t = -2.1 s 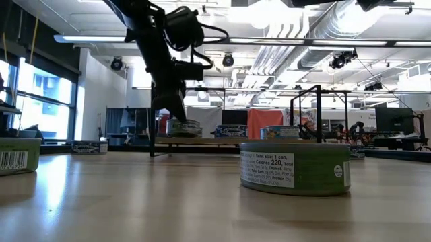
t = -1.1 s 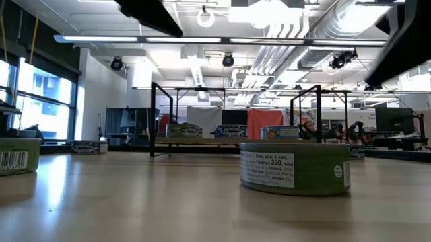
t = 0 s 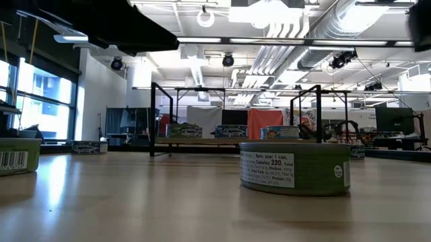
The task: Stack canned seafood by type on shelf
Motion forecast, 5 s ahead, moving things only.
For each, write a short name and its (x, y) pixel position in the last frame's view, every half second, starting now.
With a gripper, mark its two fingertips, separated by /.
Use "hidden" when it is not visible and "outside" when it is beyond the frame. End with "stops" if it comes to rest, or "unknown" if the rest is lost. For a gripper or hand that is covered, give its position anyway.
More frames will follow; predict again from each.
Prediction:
light blue yellowfin tuna can: hidden hidden (313, 162) (314, 159) (303, 147) (273, 136) (257, 138) (259, 134) (258, 133) (256, 132) (246, 133)
robot's left gripper: (178, 45)/(176, 42) (177, 44)/(175, 41) (177, 43)/(174, 40) (177, 44)/(174, 40) (178, 42)/(176, 40) (207, 93)/(203, 103) (238, 114)/(229, 144) (236, 124)/(229, 152) (235, 124)/(225, 154) (232, 128)/(223, 157) (231, 140)/(227, 154)
robot's right gripper: outside (344, 100)/(343, 101) (331, 140)/(319, 131) (321, 155)/(320, 154) (302, 124)/(302, 124) (263, 123)/(263, 123) (252, 122)/(252, 122) (246, 115)/(246, 115) (246, 113)/(246, 113) (245, 101)/(245, 101) (247, 91)/(247, 93)

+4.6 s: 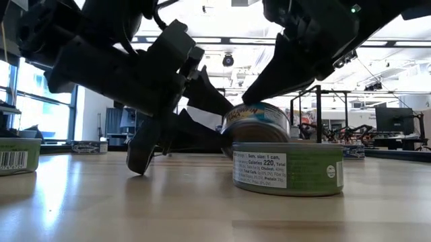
light blue yellowfin tuna can: (256, 132) (244, 133) (239, 132) (246, 122) (255, 91) (262, 93) (268, 103) (273, 114) (275, 124) stops
robot's left gripper: (233, 130)/(224, 159) (229, 140)/(226, 153) (215, 128)/(212, 136) (226, 113)/(223, 122) (209, 126)/(205, 140) (195, 131)/(195, 141) (189, 53)/(190, 56) (186, 48)/(186, 48) (183, 43)/(182, 43) (182, 43)/(181, 42) (162, 33)/(158, 31)
robot's right gripper: (245, 99)/(245, 99) (246, 84)/(247, 87) (240, 84)/(238, 81) (239, 108)/(235, 101) (243, 100)/(244, 95) (258, 80)/(258, 74) (260, 109)/(260, 104) (268, 115)/(268, 110) (266, 122)/(267, 113) (242, 103)/(247, 100) (244, 100)/(245, 106)

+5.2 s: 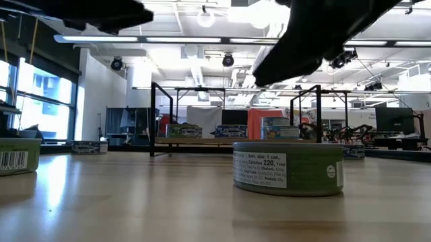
dark blue seafood can: (90, 147) (90, 147) (90, 147) (90, 147) (91, 148) (84, 149) (147, 145) (178, 147) (192, 149) (188, 151) (184, 152)
robot's left gripper: (153, 17)/(145, 12) (99, 83)/(101, 84) (85, 120)/(89, 125) (93, 133)/(100, 139) (91, 146)/(92, 148) (78, 149)/(78, 149) (120, 159)/(120, 159) (174, 103)/(174, 103) (186, 117)/(187, 119) (190, 142)/(190, 142) (189, 112)/(185, 117)
robot's right gripper: (254, 77)/(256, 85) (243, 71)/(253, 74) (240, 72)/(251, 77) (240, 73)/(251, 78) (239, 73)/(251, 78) (239, 75)/(248, 81) (244, 78)/(250, 84) (243, 78)/(249, 83) (243, 77)/(250, 82) stops

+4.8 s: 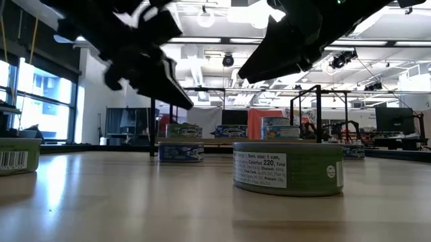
green albacore tuna can: (288, 169) (288, 169) (288, 169) (288, 169) (288, 169) (288, 169) (277, 172) stops
dark blue seafood can: (181, 152) (188, 153) (194, 153) (197, 154) (201, 154) (193, 152) (193, 138) (198, 133) (201, 135) stops
robot's left gripper: (192, 107)/(191, 108) (182, 144)/(178, 152) (195, 135)/(195, 135) (201, 122)/(199, 123) (200, 152)/(197, 157) (192, 140)/(192, 140) (197, 114)/(197, 114) (203, 107)/(203, 107) (208, 96)/(204, 100) (212, 113)/(204, 122) (204, 124)/(199, 131)
robot's right gripper: (241, 75)/(249, 80) (239, 72)/(247, 78) (228, 99)/(225, 95) (220, 120)/(220, 110) (221, 112)/(222, 110) (228, 122)/(224, 106) (218, 151)/(214, 130) (208, 142)/(208, 129) (214, 136)/(216, 132) (210, 134)/(213, 130) (209, 133)/(211, 130)

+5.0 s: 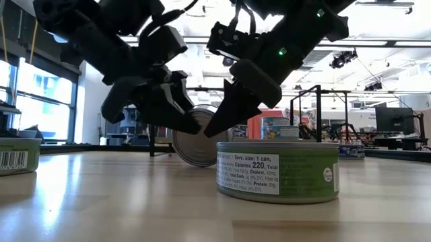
dark blue seafood can: (201, 136) (194, 104) (187, 66) (182, 25) (209, 40) (246, 73) (241, 95) (236, 117) (234, 119) (233, 121) (231, 124)
robot's left gripper: (204, 124)/(199, 131) (201, 127)/(198, 131) (182, 55)/(174, 54) (178, 16)/(168, 12) (186, 58)/(180, 58) (180, 96)/(177, 97) (180, 95)/(178, 94) (180, 96)/(177, 96) (179, 98)/(177, 97) (179, 100)/(176, 100) (177, 99)/(173, 99)
robot's right gripper: (209, 133)/(211, 130) (237, 126)/(244, 119) (229, 80)/(236, 81) outside/(199, 6) (201, 20)/(206, 24) (238, 62)/(242, 59) (225, 93)/(226, 88) (233, 118)/(233, 112) (230, 119)/(232, 109) (227, 111)/(229, 101) (217, 73)/(220, 73)

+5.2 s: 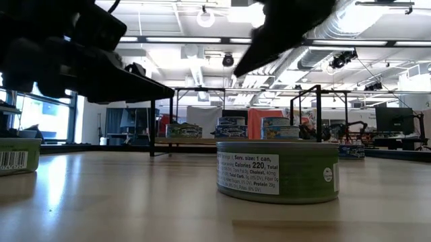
green albacore tuna can: (277, 172) (277, 172) (215, 155) (214, 155) (214, 155) (213, 155) (218, 155) (206, 136) (201, 132) (199, 116) (197, 101)
robot's left gripper: (173, 95)/(164, 95) (207, 77)/(197, 76) (207, 82)/(197, 84) (207, 132)/(206, 141) (177, 122)/(175, 133) (197, 122)/(189, 134) (205, 149)/(202, 155) (205, 113)/(205, 113) (205, 105)/(205, 105) (206, 103)/(206, 103) (146, 102)/(146, 102)
robot's right gripper: (240, 69)/(236, 75) (258, 111)/(248, 122) (210, 107)/(212, 108) (239, 147)/(242, 147) (240, 147)/(243, 148) (241, 139)/(243, 139) (221, 83)/(222, 83) (247, 117)/(245, 113) (220, 129)/(219, 115) (205, 134)/(206, 124) (196, 80)/(199, 73)

